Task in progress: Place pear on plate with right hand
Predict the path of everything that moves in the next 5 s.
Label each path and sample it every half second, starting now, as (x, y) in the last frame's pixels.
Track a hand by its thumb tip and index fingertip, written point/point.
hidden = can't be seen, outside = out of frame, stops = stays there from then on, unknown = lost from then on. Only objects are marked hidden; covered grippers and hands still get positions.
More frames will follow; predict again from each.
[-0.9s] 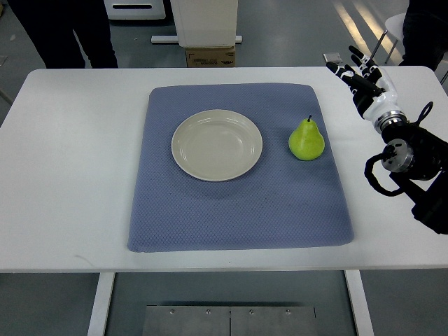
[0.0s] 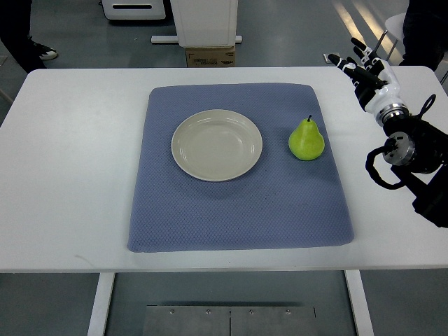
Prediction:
black and white robot hand: (329, 57)/(352, 39) (347, 42)/(373, 25) (360, 34)/(389, 18) (362, 35)/(391, 19) (335, 37)/(362, 11) (296, 65)/(311, 24) (287, 99)/(293, 52) (296, 124)/(299, 79) (301, 147)/(301, 104) (294, 156)/(293, 113) (292, 156)/(292, 115)

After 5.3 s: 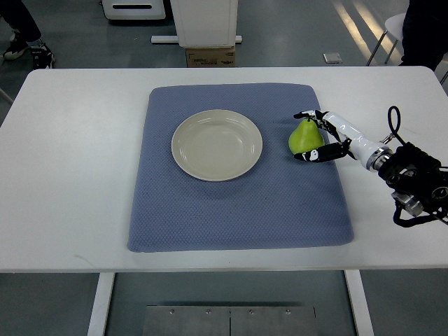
green pear: (307, 141) (306, 140) (307, 137) (304, 127) (294, 108) (285, 89) (249, 83) (215, 104) (215, 126) (228, 134) (230, 136)
black and white robot hand: (295, 156)/(294, 116) (297, 159)/(295, 120) (299, 157)/(298, 120) (296, 147)/(296, 111) (287, 129)/(286, 91) (277, 111)/(276, 71) (242, 107)/(239, 65) (210, 128)/(205, 87) (209, 149)/(205, 110) (220, 152)/(218, 114) (219, 149)/(217, 104)

